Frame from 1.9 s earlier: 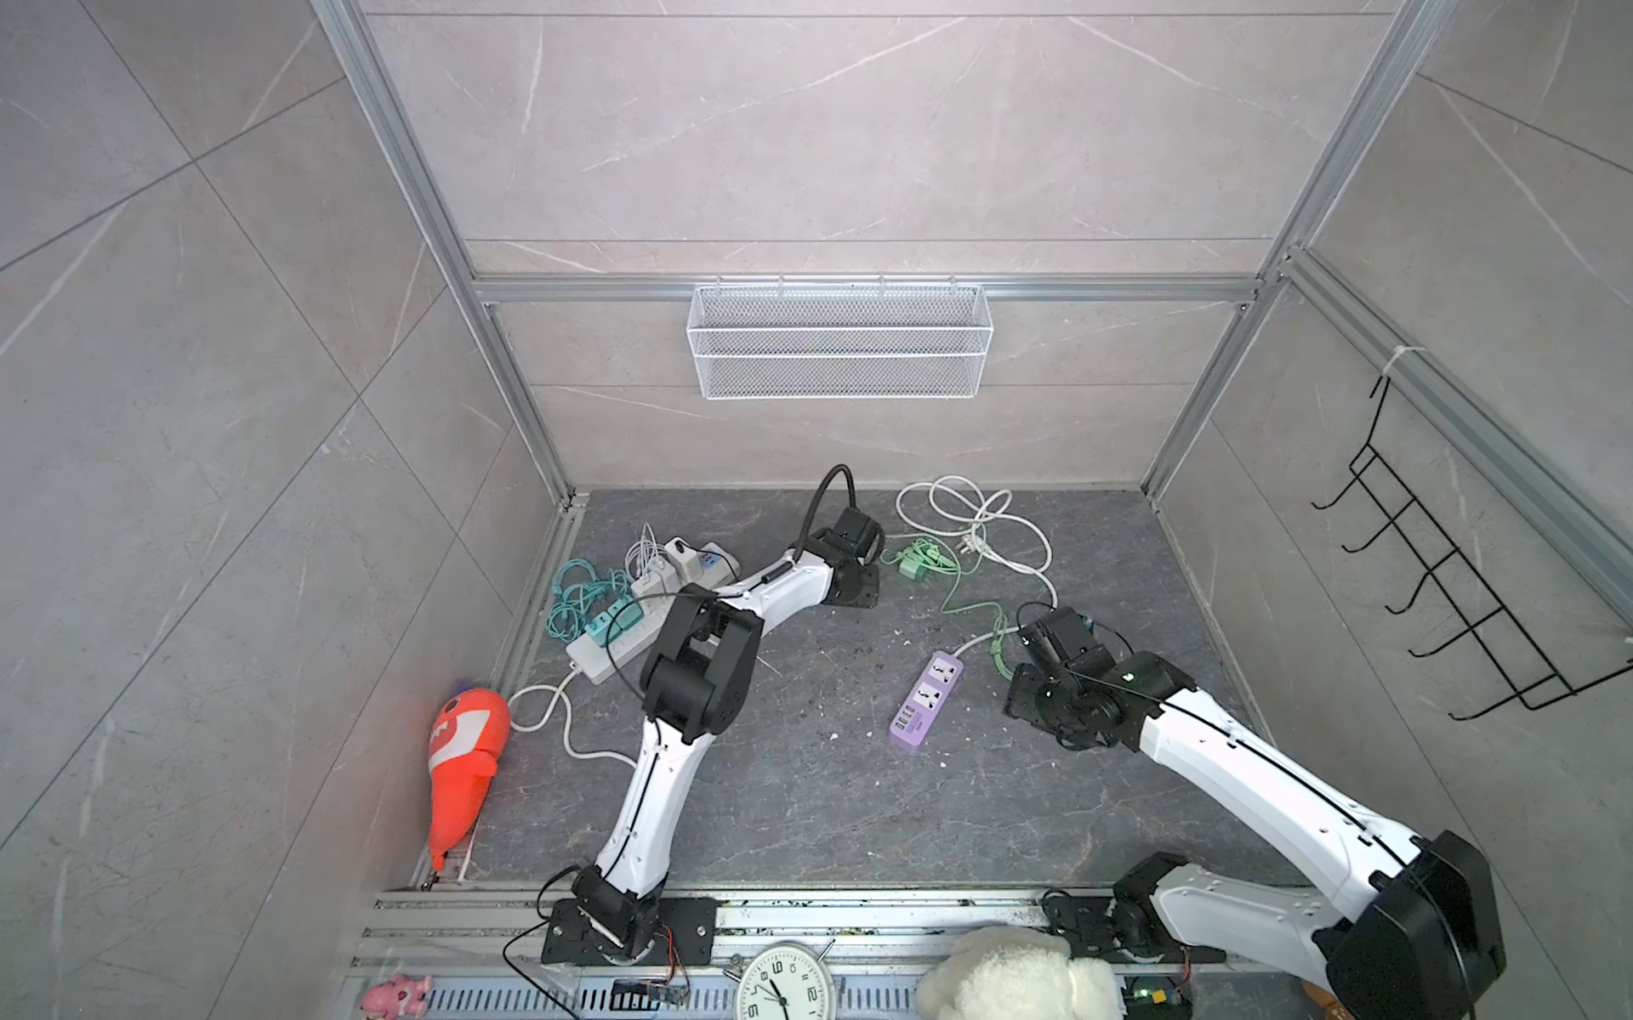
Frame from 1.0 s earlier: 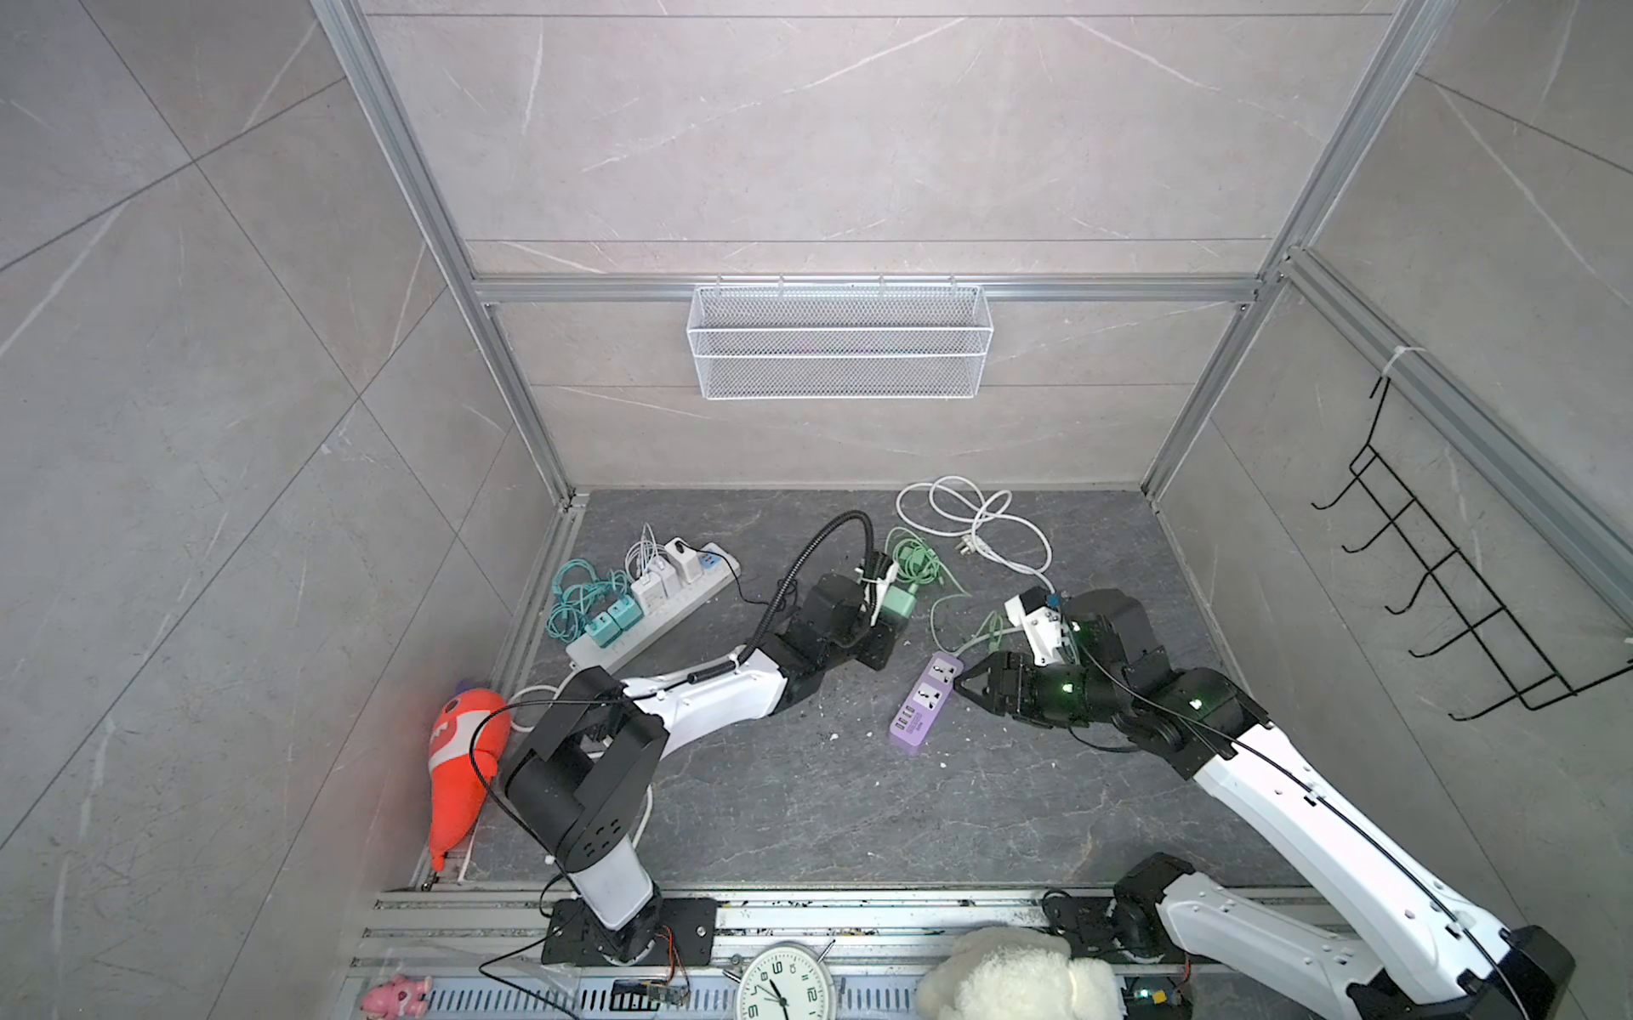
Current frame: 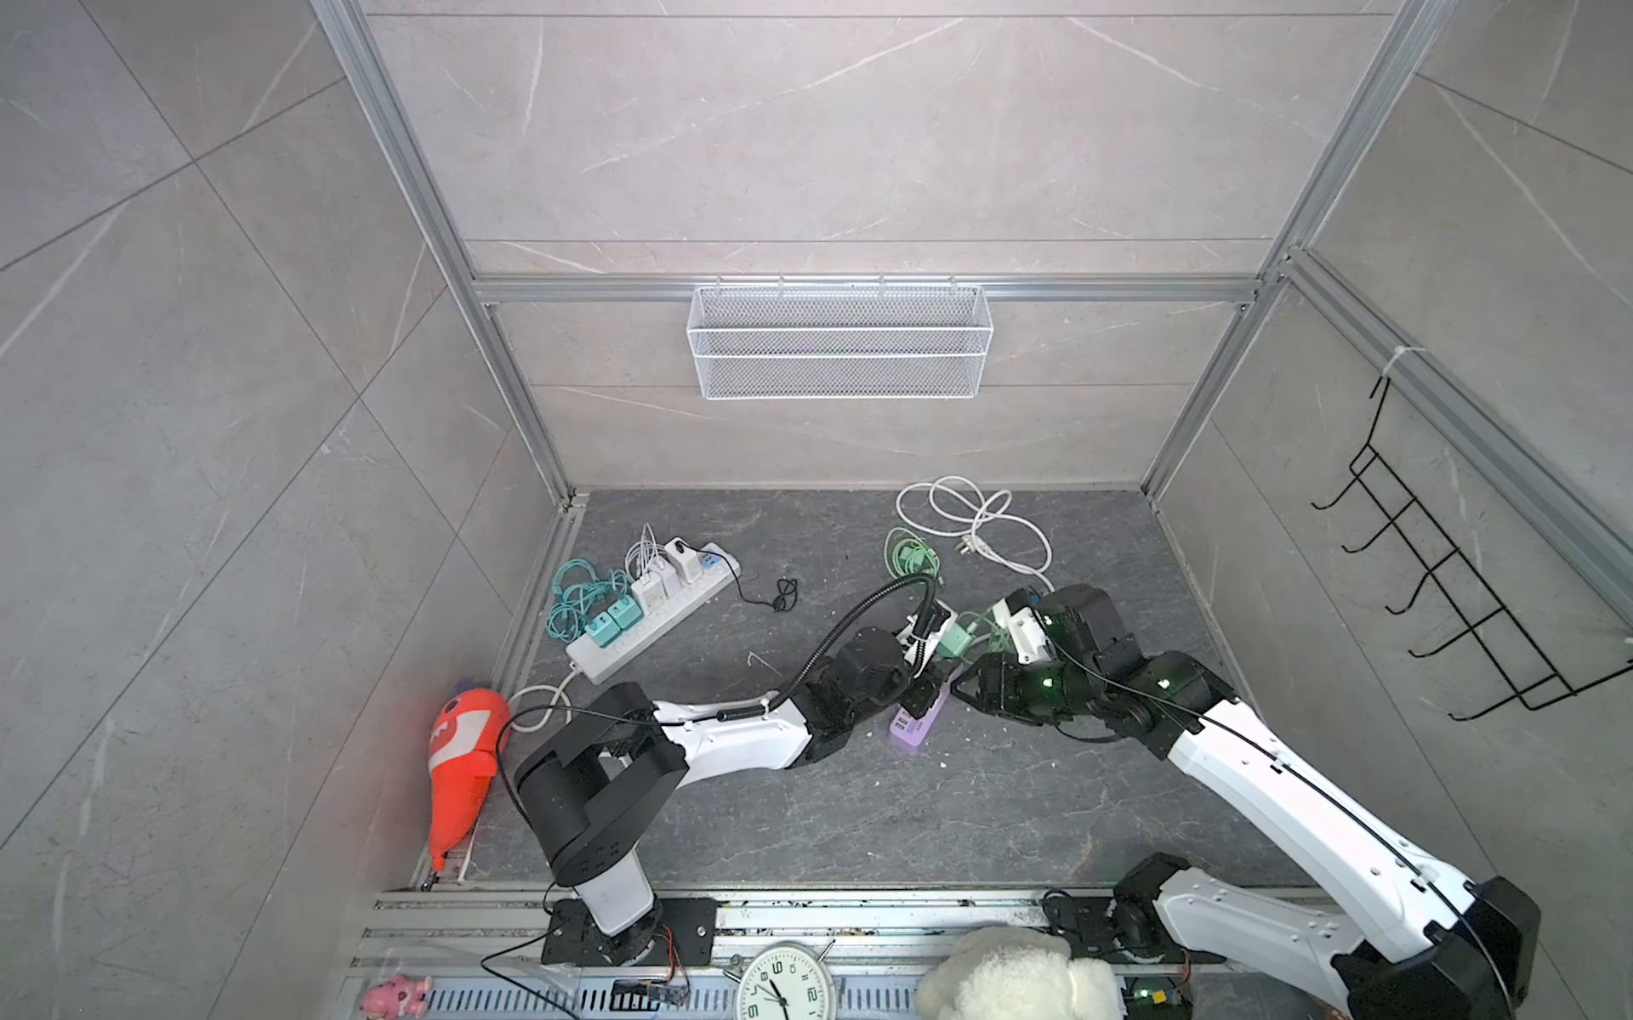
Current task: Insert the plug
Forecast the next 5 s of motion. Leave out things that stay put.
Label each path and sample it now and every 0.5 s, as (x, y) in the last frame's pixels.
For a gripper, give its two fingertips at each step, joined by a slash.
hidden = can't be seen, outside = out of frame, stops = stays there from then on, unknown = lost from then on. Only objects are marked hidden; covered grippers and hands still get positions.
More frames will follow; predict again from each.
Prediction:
robot's left gripper: (937, 641)/(959, 660) (934, 643)/(955, 663) (932, 642)/(954, 663) (936, 644)/(957, 666) (946, 644)/(966, 666) (946, 644)/(966, 666) (908, 661)/(947, 702) (828, 667)/(865, 690) stops
robot's right gripper: (951, 688)/(976, 695) (946, 651)/(970, 657) (937, 640)/(959, 647) (932, 646)/(953, 651) (937, 645)/(960, 648) (945, 645)/(959, 646) (943, 634)/(957, 635) (941, 660)/(959, 662) stops

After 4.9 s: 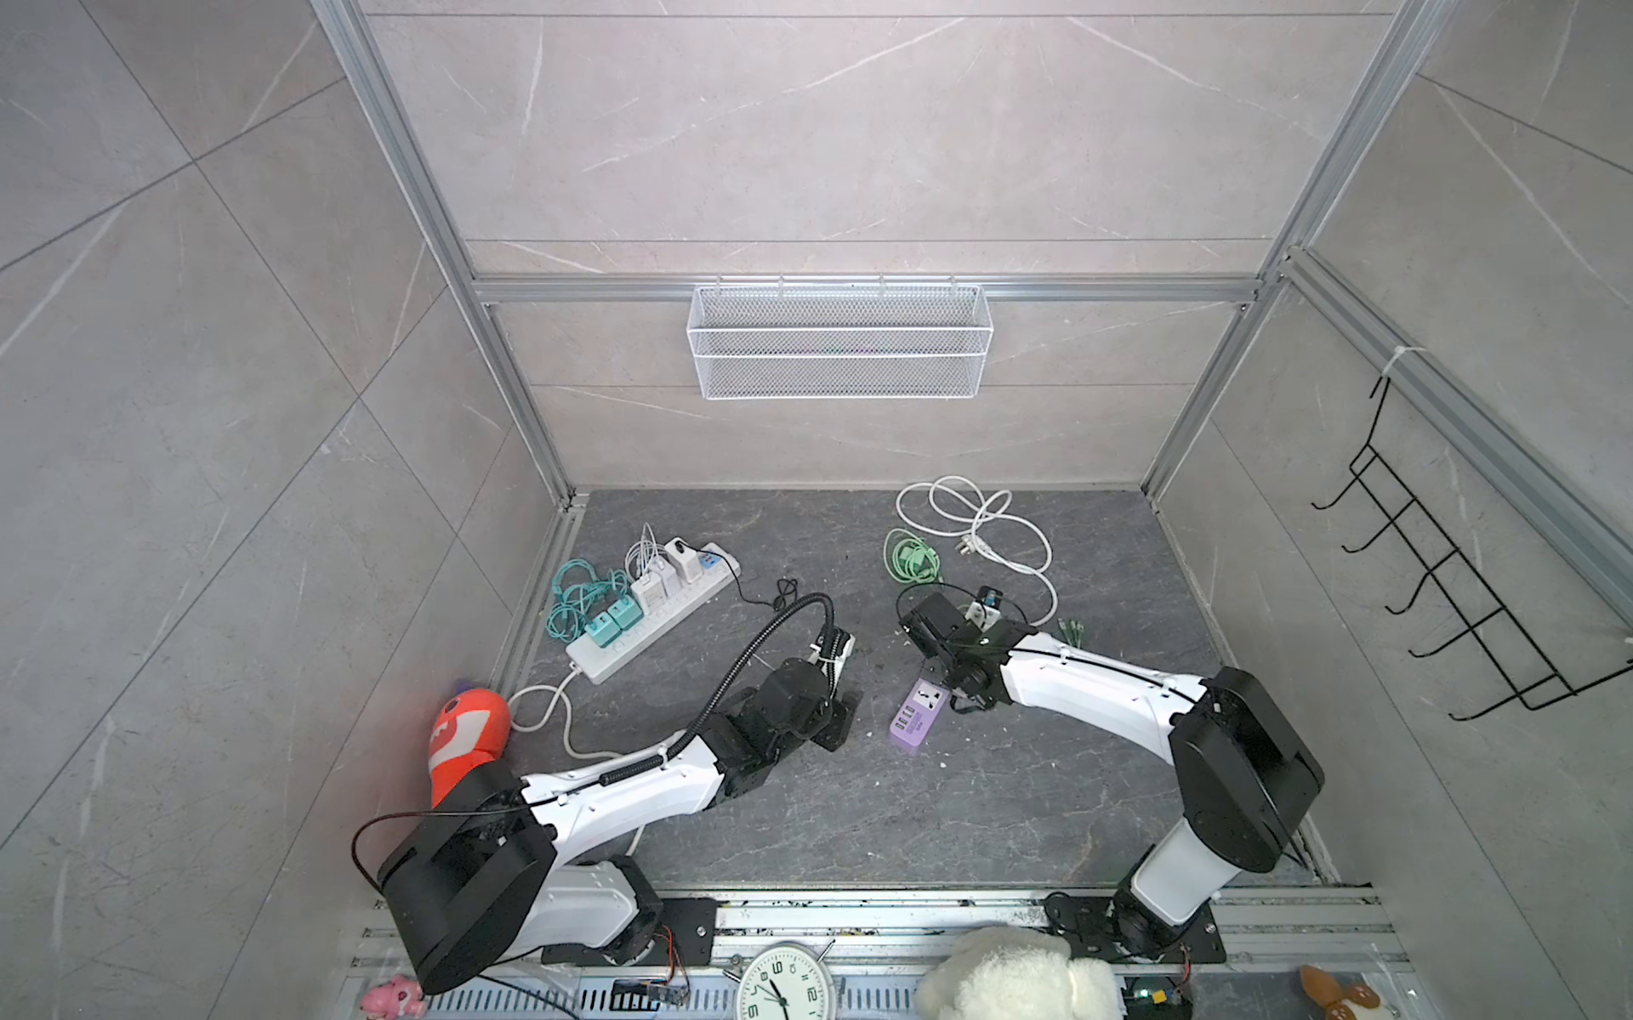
green charger plug with coiled cable: (916, 558) (916, 558) (916, 558) (916, 558) (916, 558) (916, 558) hidden hidden hidden (850, 643) (842, 643)
robot's left gripper: (827, 677)/(859, 694) (827, 677)/(859, 694) (820, 668)/(853, 682) (787, 651)/(824, 661) (763, 653)/(814, 663) (757, 628)/(820, 635) (862, 540)/(914, 553) (892, 552)/(939, 570) (896, 572)/(926, 585) (837, 627)/(858, 637) (795, 606)/(843, 625)
robot's right gripper: (949, 662)/(965, 669) (948, 659)/(964, 667) (943, 667)/(959, 676) (939, 680)/(954, 689) (932, 686)/(955, 698) (936, 659)/(976, 679) (1015, 657)/(1058, 672) (1017, 664)/(1058, 677) (1026, 661)/(1065, 676) (1013, 665)/(1050, 678) (1009, 664)/(1046, 678)

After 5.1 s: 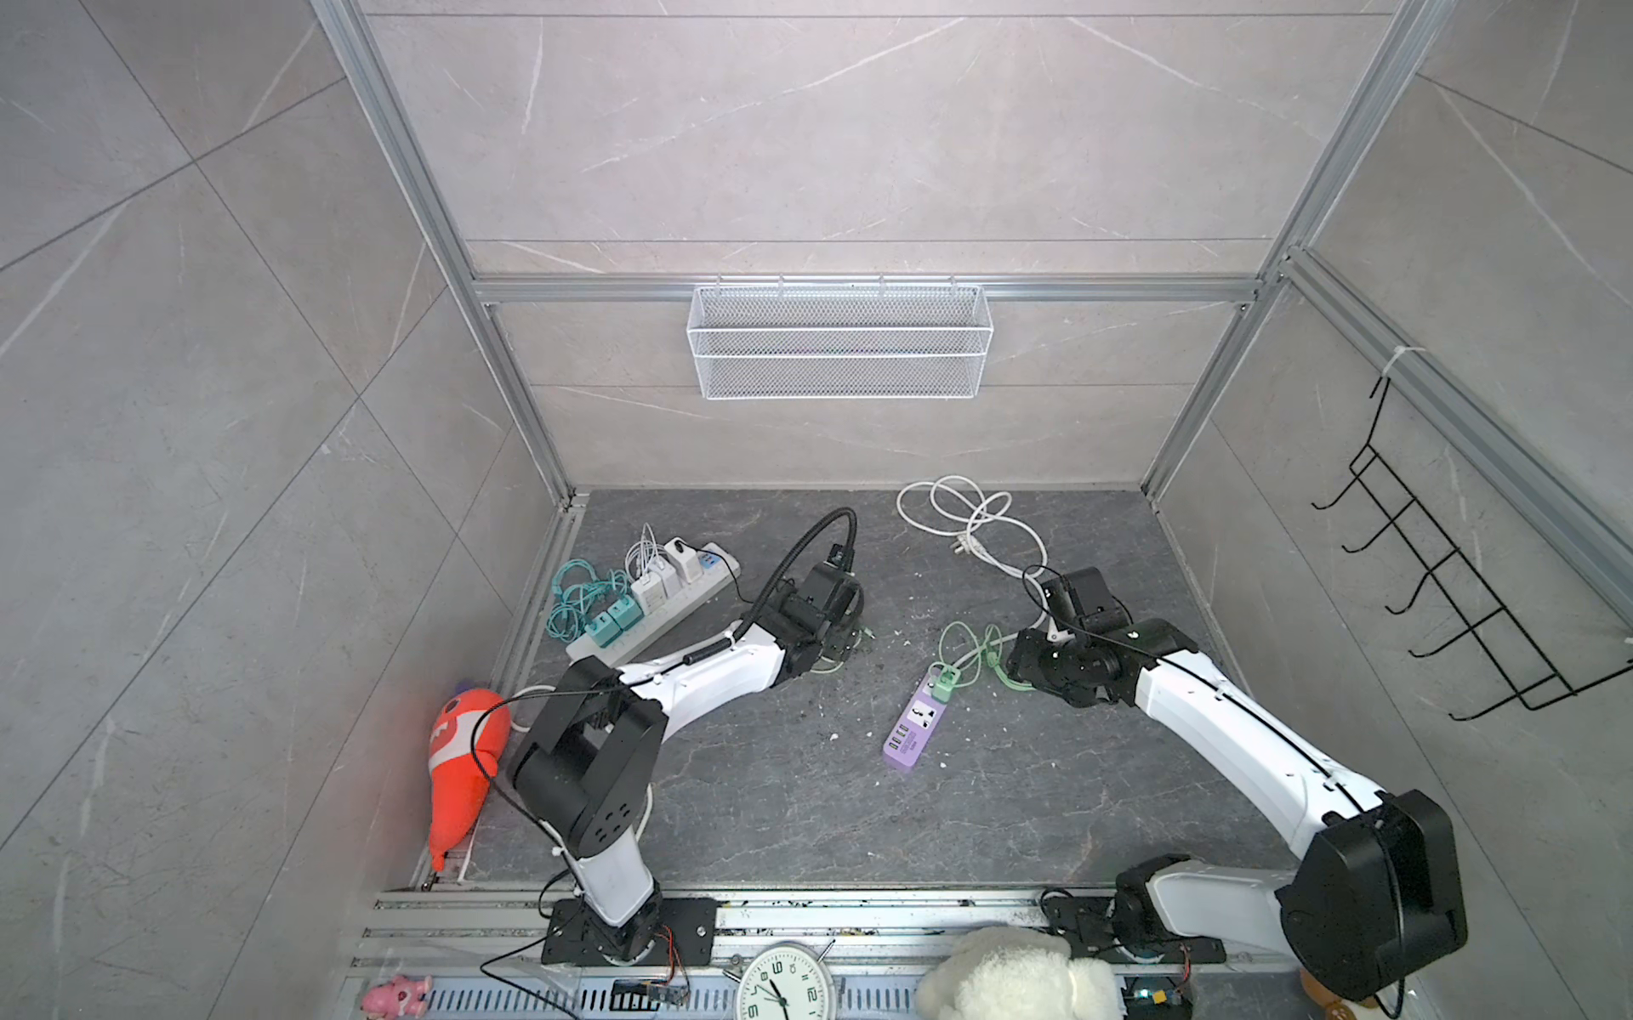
green charger plug with coiled cable: (840, 643) (837, 637) (839, 637) (849, 634) (858, 631) (862, 631) (862, 636) (885, 617) (912, 592) (930, 595) (933, 606)
robot's left gripper: (796, 603)/(842, 622) (778, 611)/(807, 614) (783, 621)/(810, 622) (810, 630)/(837, 630) (824, 619)/(854, 615) (830, 623)/(859, 618) (834, 629)/(859, 626) (842, 622)/(865, 628) (902, 552)/(922, 569) (933, 578)/(947, 602) (937, 585)/(950, 610)
robot's right gripper: (1008, 663)/(1045, 677) (1008, 663)/(1045, 676) (1008, 664)/(1046, 677) (1010, 666)/(1048, 679) (1009, 667)/(1047, 679) (1009, 669)/(1047, 681) (1010, 669)/(1048, 680) (1011, 657)/(1048, 669) (1004, 600)/(1037, 613) (963, 570)/(987, 582) (934, 577)/(958, 588)

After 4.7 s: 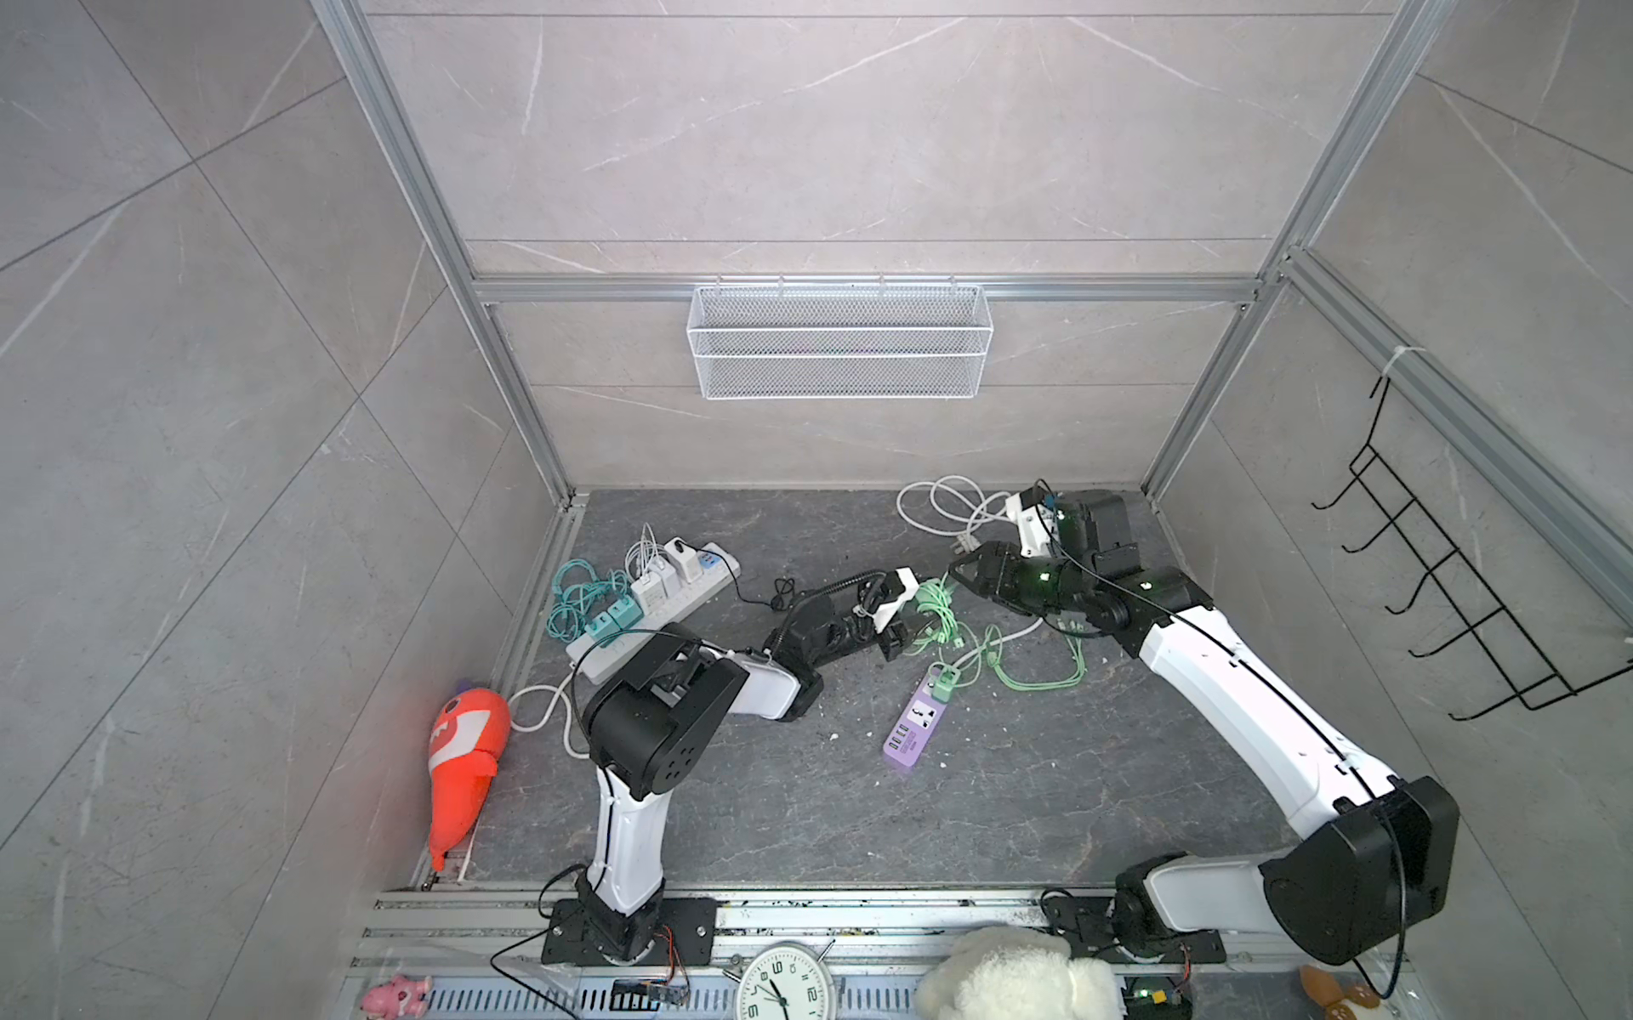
green charger plug with coiled cable: (934, 604) (933, 607) (931, 609) (929, 615) (934, 622) (934, 630) (930, 617) (956, 585) (1065, 629) (1052, 715) (974, 759)
robot's left gripper: (935, 582)/(948, 607) (939, 585)/(950, 611) (935, 590)/(947, 617) (935, 589)/(947, 615) (937, 589)/(949, 616) (939, 594)/(950, 621) (932, 589)/(945, 622) (887, 555)/(920, 600) (934, 638)/(961, 678) (895, 661)/(925, 691) (826, 665)/(859, 684)
robot's right gripper: (949, 569)/(973, 580) (932, 582)/(954, 592) (935, 570)/(958, 582) (923, 581)/(947, 591) (926, 595)/(948, 603) (927, 606)/(950, 612) (922, 604)/(939, 607) (942, 533)/(959, 536) (1081, 569)/(1102, 575) (1066, 691)/(1087, 692) (951, 725)/(969, 724)

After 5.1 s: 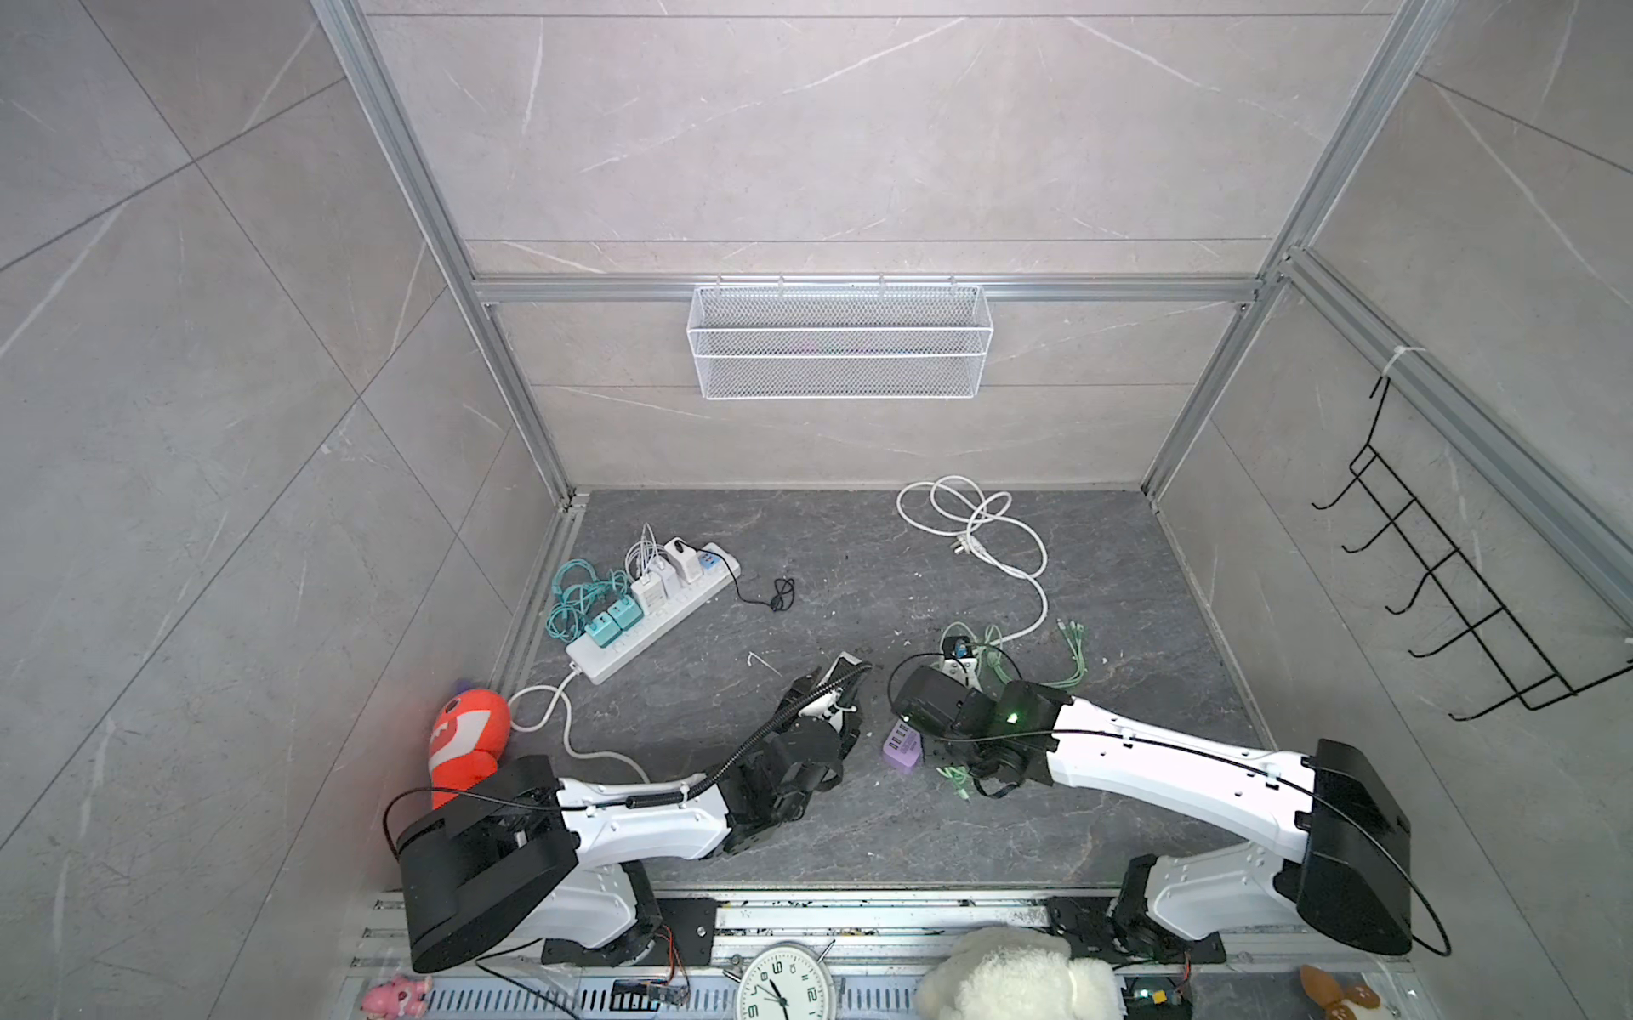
green charger plug with coiled cable: (957, 765) (929, 760) (929, 757) (929, 750) stops
robot's left gripper: (821, 669)/(854, 686) (831, 674)/(860, 686) (870, 672)/(893, 684) (883, 677)/(903, 687) (892, 697)/(912, 708) (906, 709)/(924, 720) (881, 706)/(902, 717) (834, 716)/(855, 726) (820, 710)/(843, 719) (818, 704)/(847, 715) (854, 719)/(888, 733)
robot's right gripper: (940, 728)/(958, 727) (908, 724)/(925, 724) (913, 719)/(930, 718) (908, 709)/(926, 709) (912, 697)/(930, 697) (910, 691)/(927, 692) (912, 694)/(930, 695) stops

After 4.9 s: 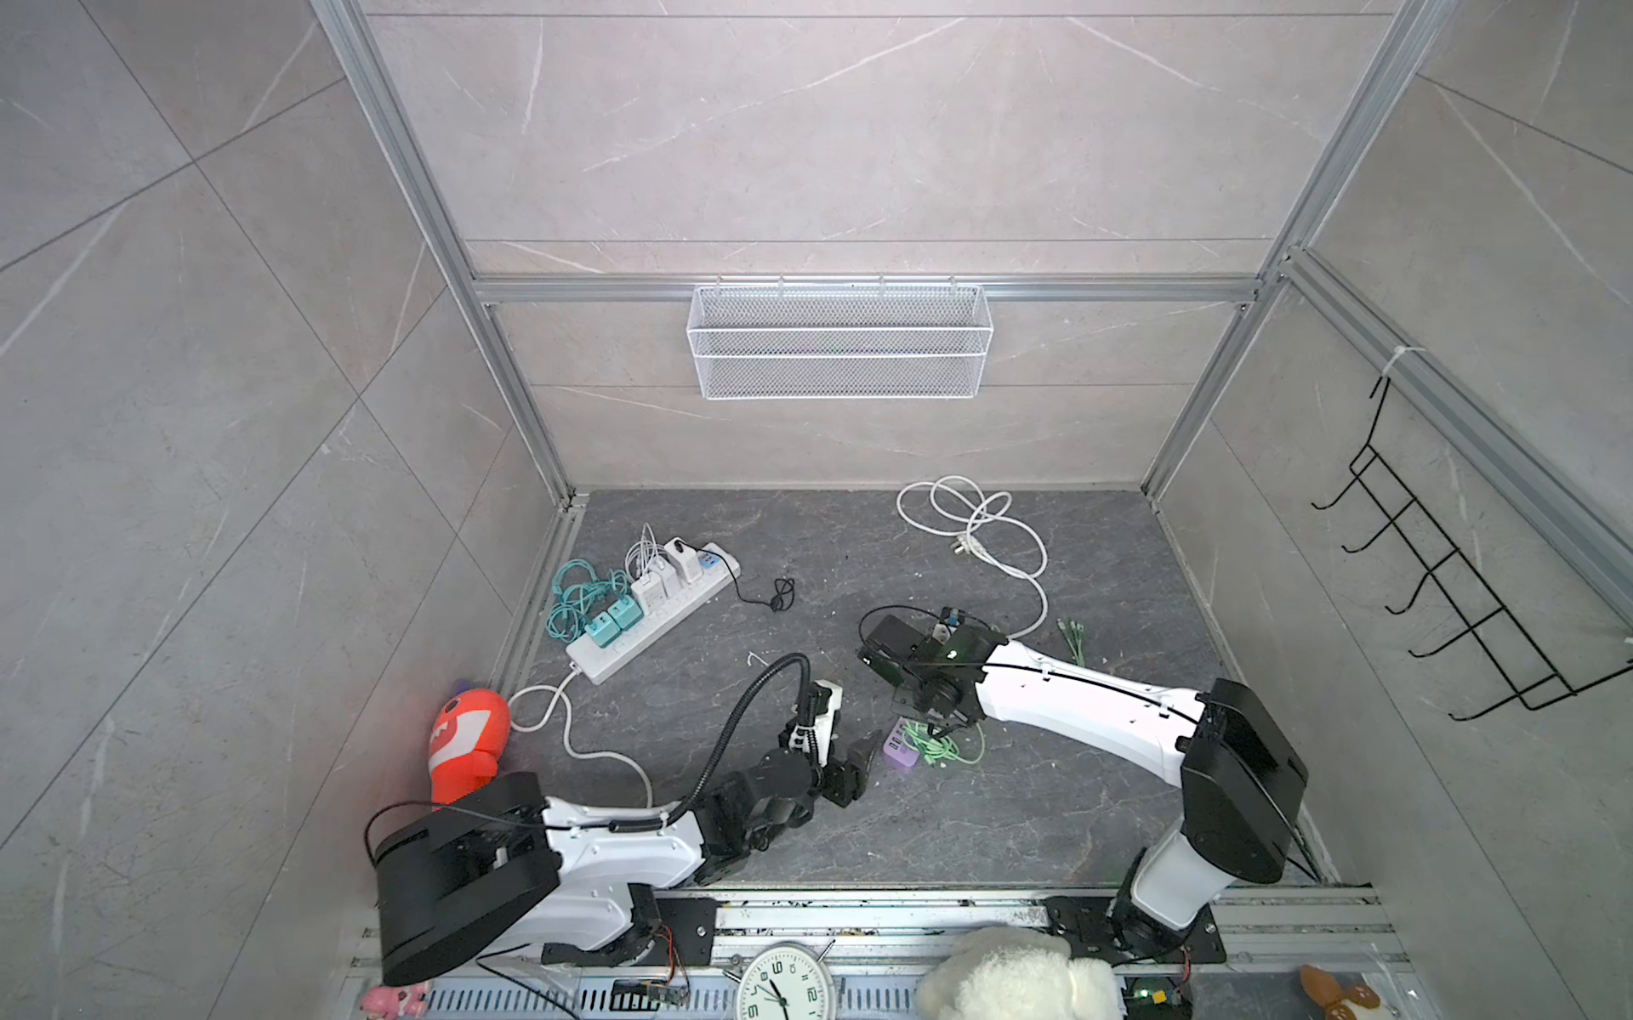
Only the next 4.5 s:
robot's left gripper: (842, 714)/(879, 732) (878, 709)/(905, 714) (895, 711)/(917, 712) (906, 726)/(908, 727) stops

